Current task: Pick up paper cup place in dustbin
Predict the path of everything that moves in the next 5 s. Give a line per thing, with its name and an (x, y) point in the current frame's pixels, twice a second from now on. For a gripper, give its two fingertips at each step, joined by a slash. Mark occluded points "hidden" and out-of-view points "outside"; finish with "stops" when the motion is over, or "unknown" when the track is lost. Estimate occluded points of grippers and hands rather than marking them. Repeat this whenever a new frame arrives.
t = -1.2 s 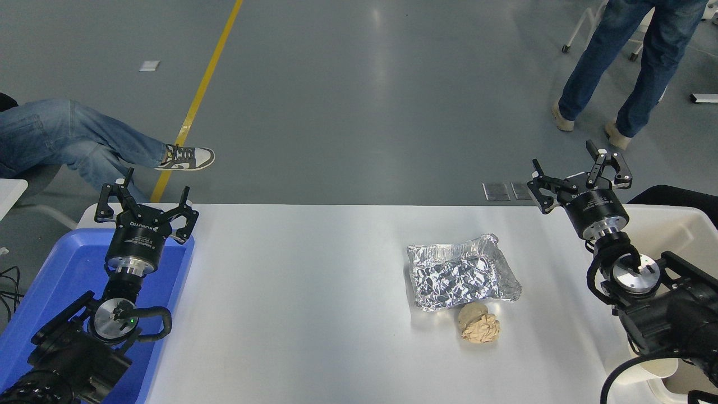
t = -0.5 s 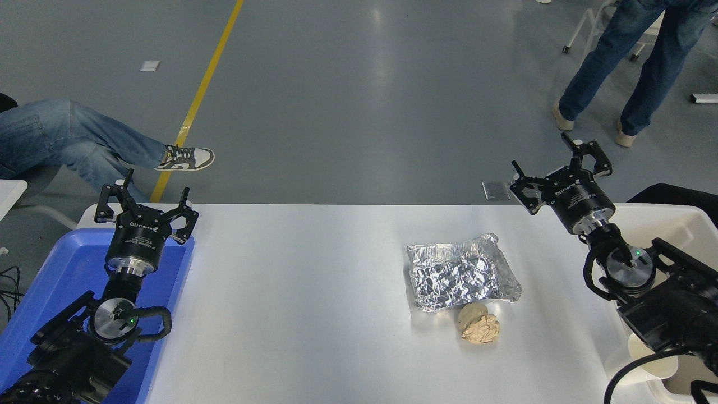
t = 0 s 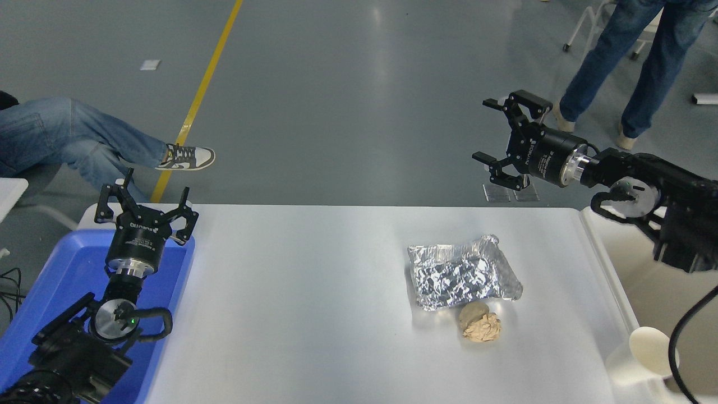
white paper cup: (643, 357) (643, 357) (643, 357) (643, 357) (643, 357) (643, 357) (643, 357) (643, 357) (648, 356) (640, 328) (658, 256)
robot's right gripper: (483, 107)/(474, 154) (476, 181)/(518, 190) (496, 226)/(551, 222) (513, 236)/(575, 236) (654, 271)/outside (690, 328)/outside (674, 352)/outside (663, 363)/(693, 368) (666, 363)/(666, 363) (657, 344)/(657, 344) (678, 251)/(678, 251)

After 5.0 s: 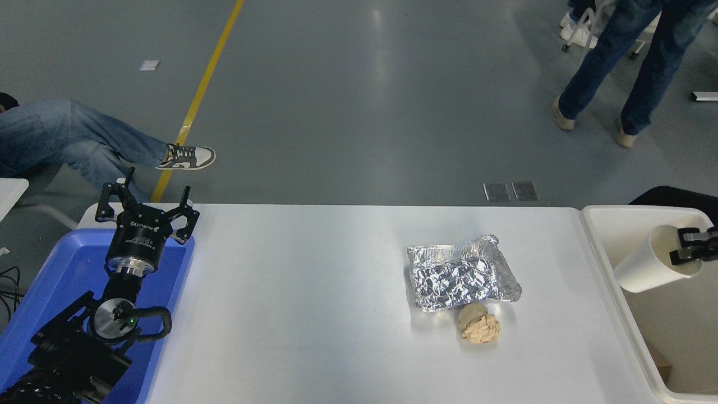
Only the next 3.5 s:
white paper cup: (657, 258) (686, 206) (694, 189) hidden (683, 287) (657, 312) hidden hidden
robot's right gripper: (677, 252)/(677, 252) (715, 195)/(715, 195) outside outside (697, 296)/(698, 296) (661, 302)/(711, 328) (629, 247)/(680, 261) (547, 201)/(600, 210)

